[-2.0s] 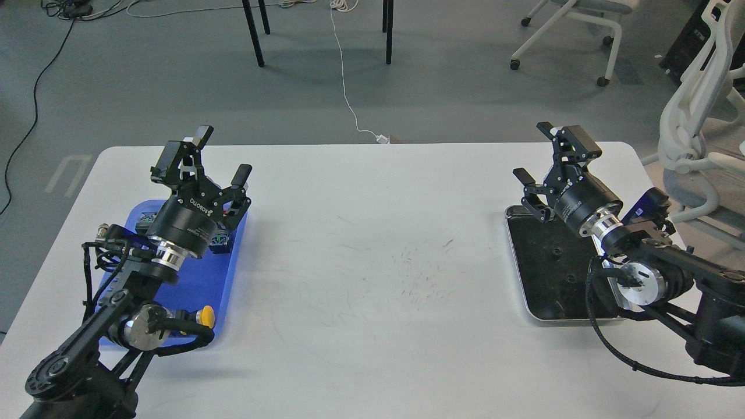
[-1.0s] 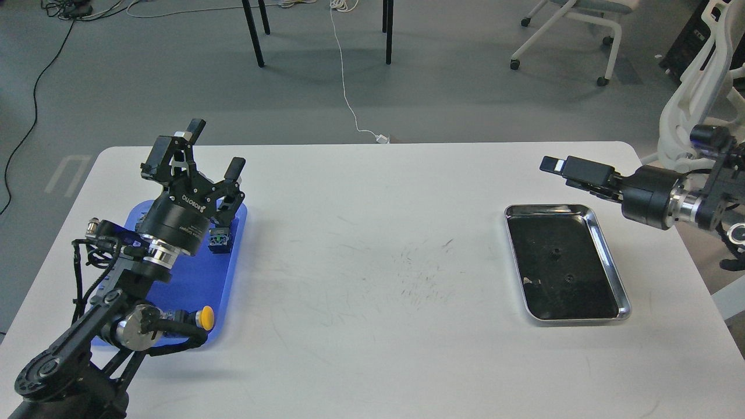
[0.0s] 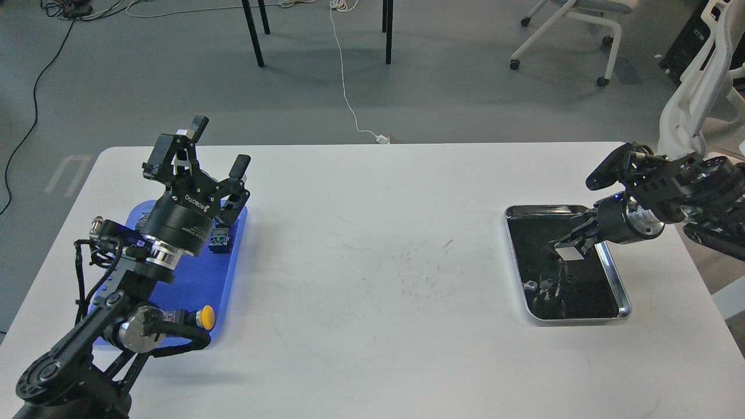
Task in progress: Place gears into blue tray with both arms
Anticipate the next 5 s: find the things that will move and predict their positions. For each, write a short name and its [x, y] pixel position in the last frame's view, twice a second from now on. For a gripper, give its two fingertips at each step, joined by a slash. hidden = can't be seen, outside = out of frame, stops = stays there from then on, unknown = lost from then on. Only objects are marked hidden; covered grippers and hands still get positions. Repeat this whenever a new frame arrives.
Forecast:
small black gear: [556, 251] [556, 251] [556, 251] [554, 252] [507, 219] [409, 235] [388, 262] stops
robot's left gripper: [202, 118]/[244, 153] [202, 119]/[245, 154] [203, 120]/[245, 155] [203, 126]/[245, 160] [202, 125]/[244, 159] [202, 123]/[244, 158] [202, 124]/[245, 159] [203, 128]/[245, 162] [203, 128]/[245, 162] [201, 123]/[241, 158] [387, 213]/[366, 212]
robot's right gripper: [555, 247]/[574, 226] [554, 258]/[571, 239] [551, 261]/[562, 248] [551, 259]/[556, 254] [524, 223]/[529, 217] [393, 241]/[397, 235] [390, 264]/[394, 258] [387, 272]/[392, 265] [377, 276]/[397, 251] [401, 180]/[429, 186] [557, 114]/[530, 157]

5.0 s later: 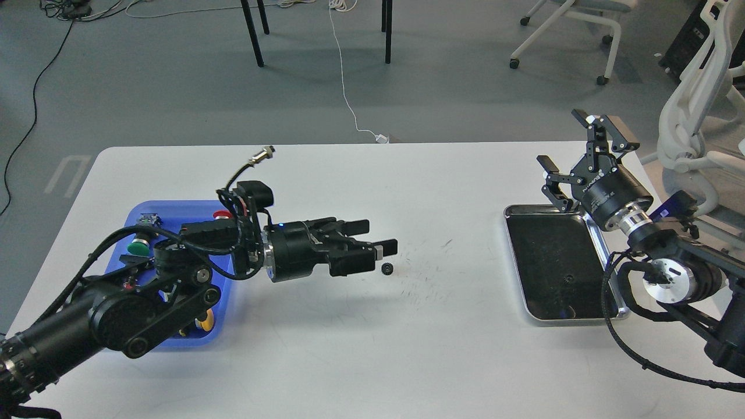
small black gear: [388, 268] hidden [388, 268] [387, 268] [363, 263] [243, 239] [188, 257] [182, 268] stops
robot's left gripper: [394, 229]/[370, 220] [411, 267]/[393, 233] [399, 281]/[385, 254] [395, 273]/[392, 268] [383, 258]/[381, 255] [258, 235]/[255, 231] [194, 256]/[190, 251] [195, 273]/[168, 246] [278, 125]/[257, 133] [237, 104]/[265, 141] [239, 108]/[269, 145]
robot's right gripper: [569, 113]/[538, 155] [606, 149]/[566, 186] [610, 151]/[570, 189] [609, 150]/[569, 188] [608, 150]/[568, 188] [598, 151]/[559, 188] [598, 151]/[559, 189] [598, 151]/[560, 189] [599, 146]/[561, 185] [571, 178]/[582, 205] [583, 264]/[616, 243]

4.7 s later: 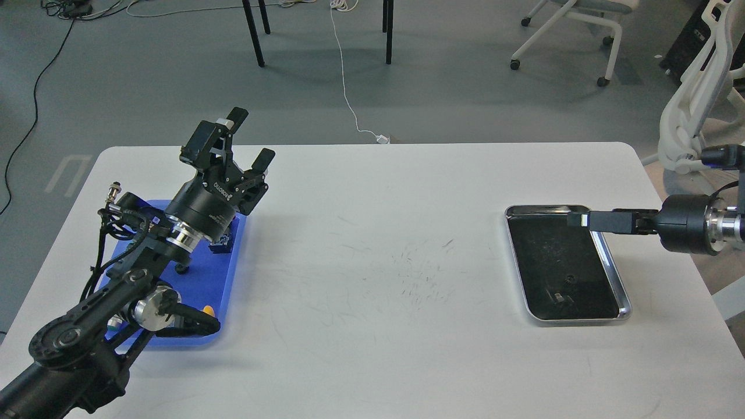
small black gear: [569, 278] [569, 278] [569, 278] [568, 278] [560, 275] [479, 276] [397, 277] [378, 294] stops
robot's left gripper: [241, 109]/[269, 147] [239, 107]/[269, 144] [241, 107]/[271, 145] [241, 106]/[271, 144] [242, 106]/[272, 144] [241, 105]/[272, 143] [240, 110]/[270, 148] [239, 113]/[269, 150] [235, 112]/[265, 150] [296, 142]/[300, 168] [392, 287]/[375, 250]
robot's right gripper: [571, 219]/[602, 220] [577, 264]/[606, 241] [565, 286]/[586, 267] [565, 285]/[575, 276] [560, 280]/[566, 275] [483, 238]/[488, 233] [387, 275]/[392, 268] [377, 297]/[385, 284] [375, 265]/[402, 241] [479, 139]/[482, 175] [567, 141]/[539, 181]

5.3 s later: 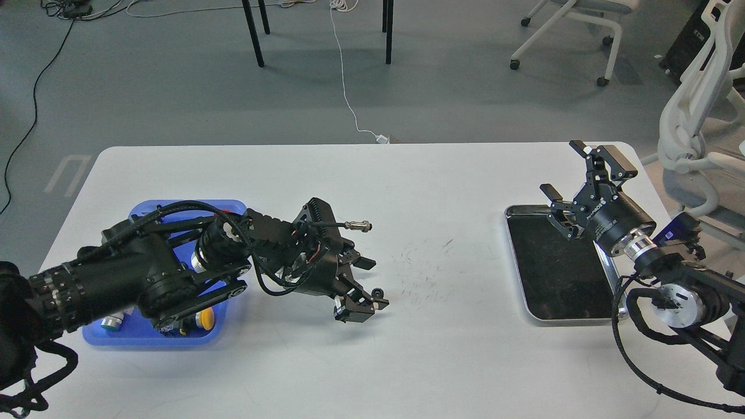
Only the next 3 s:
small black gear: [377, 294] [377, 294] [377, 294] [330, 247] [218, 266] [175, 282] [172, 289]
robot's left gripper: [389, 301]/[377, 270] [387, 310]/[376, 282] [383, 299]/[381, 294] [348, 250]/[346, 244] [203, 271]/[199, 266] [181, 286]/[171, 274] [198, 253]/[168, 224]

